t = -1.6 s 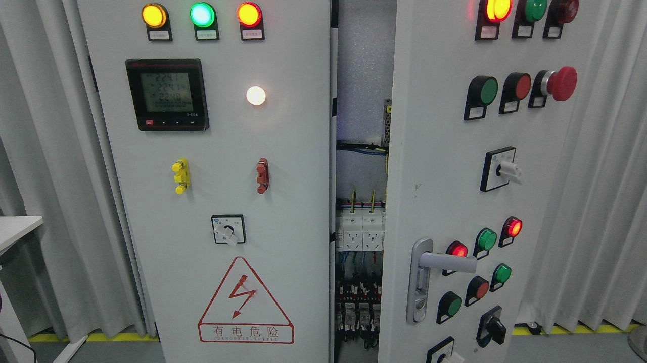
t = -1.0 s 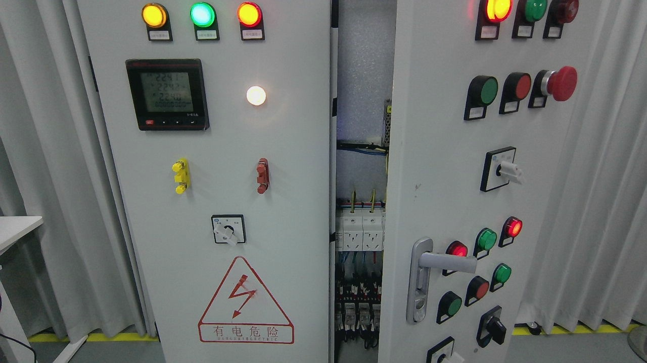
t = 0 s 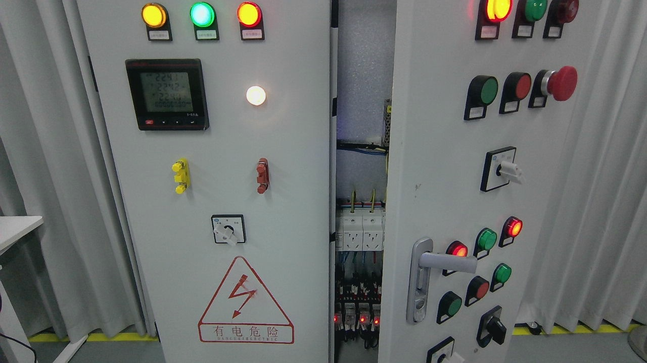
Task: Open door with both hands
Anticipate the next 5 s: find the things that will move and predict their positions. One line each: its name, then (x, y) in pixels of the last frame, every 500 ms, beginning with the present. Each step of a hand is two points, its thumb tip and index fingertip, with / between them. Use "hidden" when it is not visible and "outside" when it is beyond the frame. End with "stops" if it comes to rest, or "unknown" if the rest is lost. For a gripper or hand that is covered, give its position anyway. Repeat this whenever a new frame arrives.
left robot hand: outside outside outside (310, 275)/(360, 291) (330, 229)/(382, 247) (344, 201)/(395, 219) (349, 160)/(401, 182) (349, 107)/(403, 134) (352, 103)/(406, 129) (356, 102)/(410, 127) (356, 100)/(412, 124)

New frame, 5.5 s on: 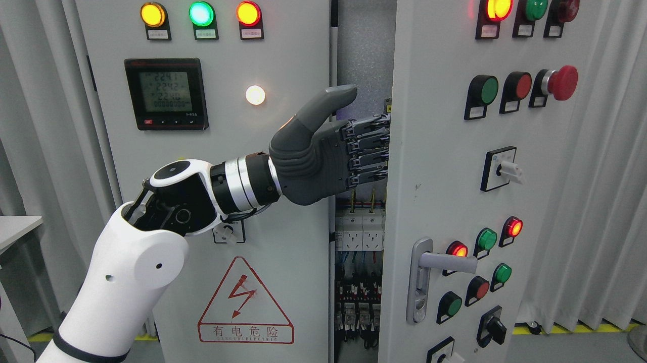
grey cabinet door with handle and buttons: (473, 169) (473, 169) (483, 169) (504, 169) (556, 174) (576, 180) (587, 186) (592, 190) (594, 192) stops
left robot hand: (355, 91)/(414, 118) (361, 93)/(423, 124) (380, 91)/(443, 123) (415, 61)/(484, 95) (478, 75)/(552, 113) (526, 93)/(596, 134) (579, 98)/(638, 144) (609, 89)/(646, 137) (621, 83)/(646, 132) (627, 83)/(646, 132) (635, 89)/(646, 141)

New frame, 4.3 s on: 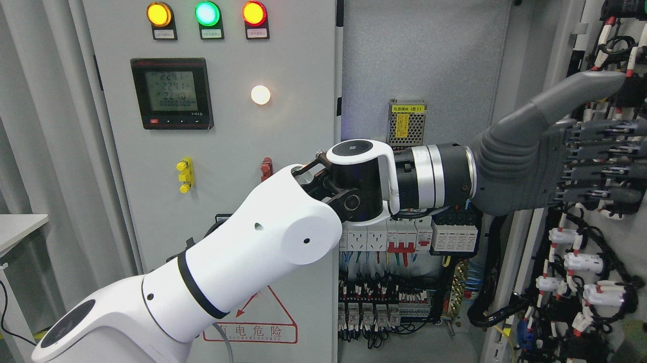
left robot hand: (624, 81)/(646, 129) (632, 86)/(646, 137) (639, 92)/(646, 146) (646, 98)/(646, 154) (632, 132)/(646, 182) (614, 161)/(646, 206) (579, 169)/(645, 213) (534, 184)/(605, 221) (491, 228)/(560, 259) (450, 315)/(506, 345) outside

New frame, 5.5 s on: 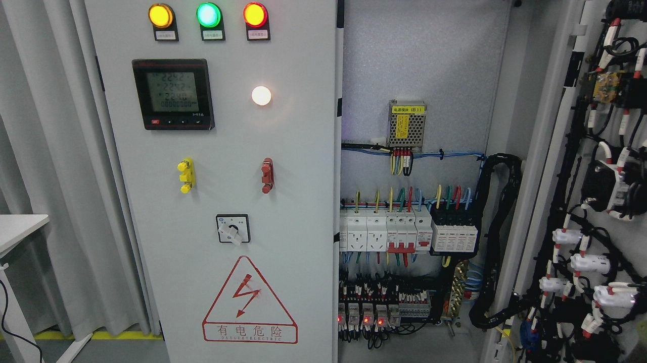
right robot hand: outside outside outside outside (414, 346)/(388, 316) (409, 285)/(383, 256) (400, 236)/(373, 216) (391, 212)/(363, 197) (383, 193)/(354, 180) (377, 177)/(347, 167) (370, 171)/(340, 165)

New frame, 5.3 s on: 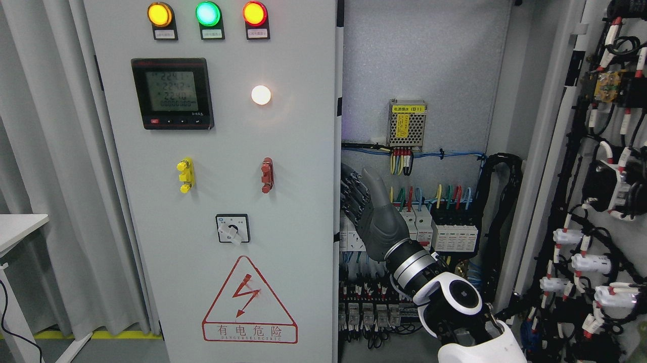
grey cabinet door with meter and warning sign: (229, 171) (229, 171) (229, 171) (229, 171) (229, 171) (229, 171) (229, 171) (229, 171) (228, 171) (227, 172) (195, 172)

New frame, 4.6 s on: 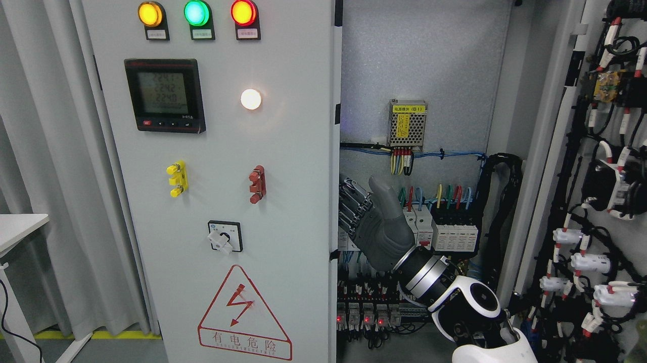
grey cabinet door with meter and warning sign: (226, 172) (187, 171) (117, 172) (99, 174) (93, 175) (89, 176) (87, 177) (81, 179) (75, 181) (72, 182) (68, 183)
right robot hand: (373, 177)/(328, 170) (375, 177)/(327, 167) (354, 184)/(303, 172) (317, 214)/(258, 204) (277, 250)/(207, 242) (238, 281)/(161, 276) (210, 293)/(133, 292) (183, 308)/(107, 310) (156, 323)/(81, 327) (139, 322)/(67, 326) (127, 324)/(58, 330)

